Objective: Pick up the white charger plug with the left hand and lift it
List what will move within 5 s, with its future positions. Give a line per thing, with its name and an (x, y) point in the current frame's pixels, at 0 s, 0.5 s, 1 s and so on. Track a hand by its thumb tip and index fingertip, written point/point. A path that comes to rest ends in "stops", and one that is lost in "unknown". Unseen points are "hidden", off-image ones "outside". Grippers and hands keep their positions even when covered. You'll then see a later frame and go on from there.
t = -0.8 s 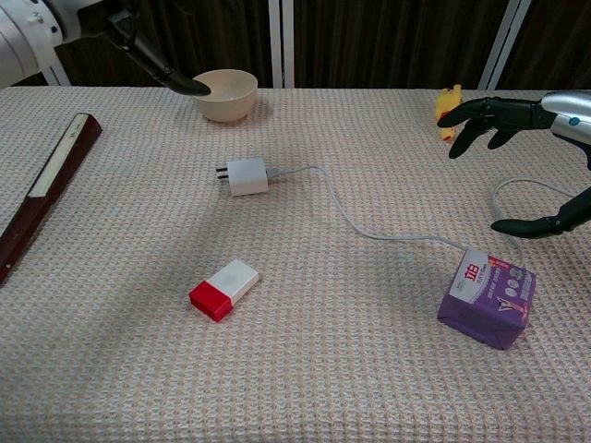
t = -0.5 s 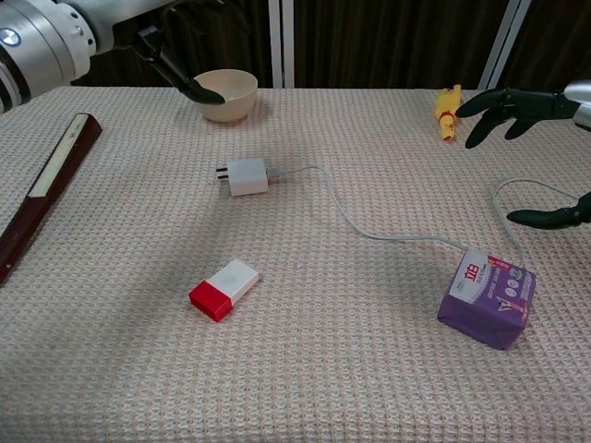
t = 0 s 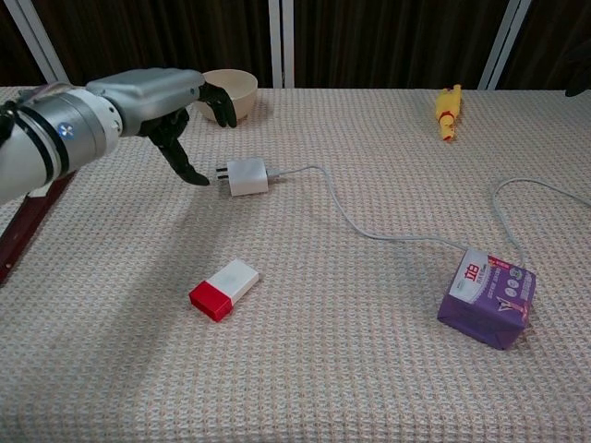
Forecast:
white charger plug: (247, 176) (246, 171) (246, 169) (247, 168) (250, 164) (266, 143) (285, 133) (300, 129) (304, 123) (304, 125) (302, 130)
left robot hand: (209, 183)/(235, 126) (227, 180)/(240, 128) (244, 180)/(244, 140) (250, 180)/(244, 152) (256, 176)/(245, 151) (272, 156)/(260, 128) (291, 147)/(278, 116) (307, 144)/(291, 111) (312, 139)/(295, 106) (311, 141)/(296, 106) (309, 146)/(293, 112)
right robot hand: outside outside outside outside outside (448, 85)/(432, 55) (395, 100)/(387, 78) (338, 124)/(339, 109) (332, 134)/(335, 118) (332, 132)/(335, 118) (330, 135)/(334, 124)

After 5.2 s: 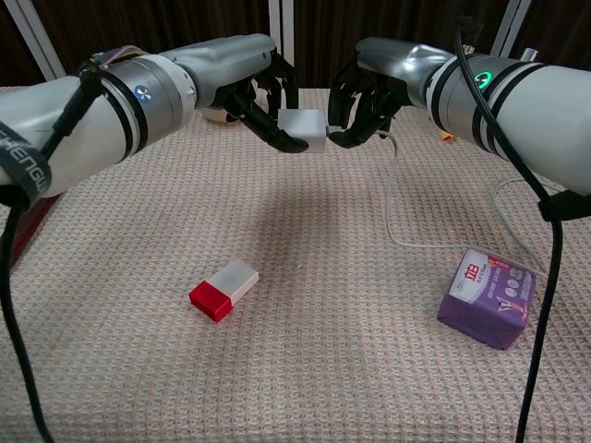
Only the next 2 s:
white charger plug: (301, 131) (277, 128) (234, 164) (226, 169) (226, 169)
left robot hand: (307, 147)/(293, 113) (284, 144)/(272, 111) (231, 180)/(235, 145) (141, 150)/(155, 100) outside
right robot hand: (329, 137)/(333, 126) (354, 133)/(360, 124) (361, 143)/(366, 134) (415, 115)/(407, 70) outside

